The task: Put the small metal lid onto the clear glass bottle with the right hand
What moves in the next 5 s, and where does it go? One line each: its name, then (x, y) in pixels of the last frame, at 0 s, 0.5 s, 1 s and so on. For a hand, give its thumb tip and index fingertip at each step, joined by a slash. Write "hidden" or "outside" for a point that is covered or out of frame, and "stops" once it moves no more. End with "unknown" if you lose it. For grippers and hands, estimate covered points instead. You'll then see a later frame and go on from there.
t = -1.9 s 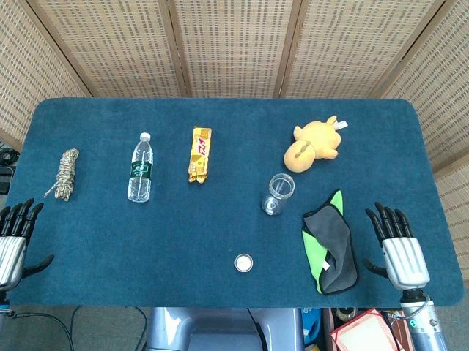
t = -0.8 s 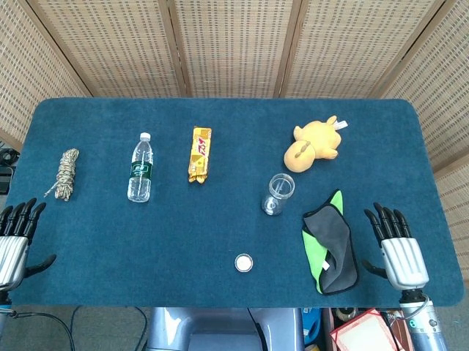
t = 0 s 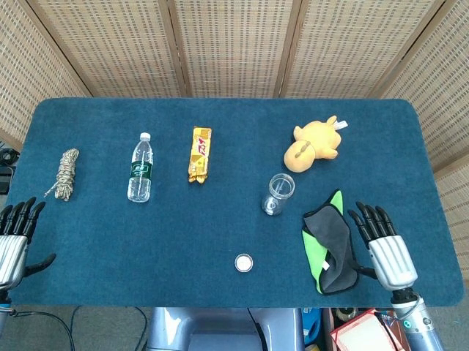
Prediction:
right hand: (351, 264)/(349, 211) (311, 265)/(300, 227) (284, 268)/(275, 243) (263, 269)/(257, 250) (248, 270)/(244, 257) (241, 269)/(237, 259) (239, 267)/(235, 258) (239, 266)/(235, 257) (241, 265)/(237, 256) (243, 265)/(240, 258) (244, 265)/(242, 261)

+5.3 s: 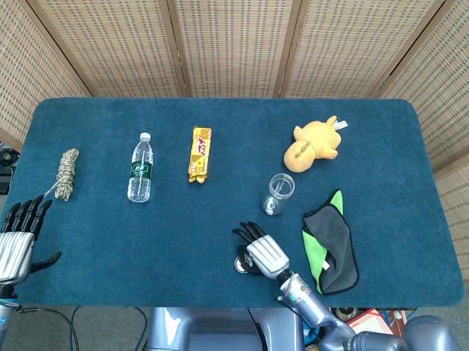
small metal lid: (243, 264) (244, 262) (249, 259) (259, 254) (266, 242) (271, 222) (275, 204) (277, 193) (281, 186) (283, 185) (285, 185)
right hand: (244, 266)/(243, 262) (245, 264)/(244, 260) (250, 261)/(249, 257) (261, 256)/(260, 251) (267, 243)/(266, 239) (271, 223)/(272, 218) (276, 206)/(276, 200) (277, 194)/(277, 188) (280, 187)/(282, 181) (283, 185)/(285, 179) (286, 184)/(287, 178)

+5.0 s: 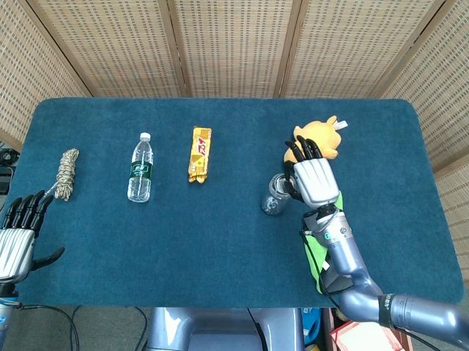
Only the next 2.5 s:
right hand: (286, 184)/(287, 178) (284, 186)/(285, 180) (285, 190)/(284, 178) (288, 190)/(284, 176) (295, 195)/(289, 186) (303, 217)/(296, 194)

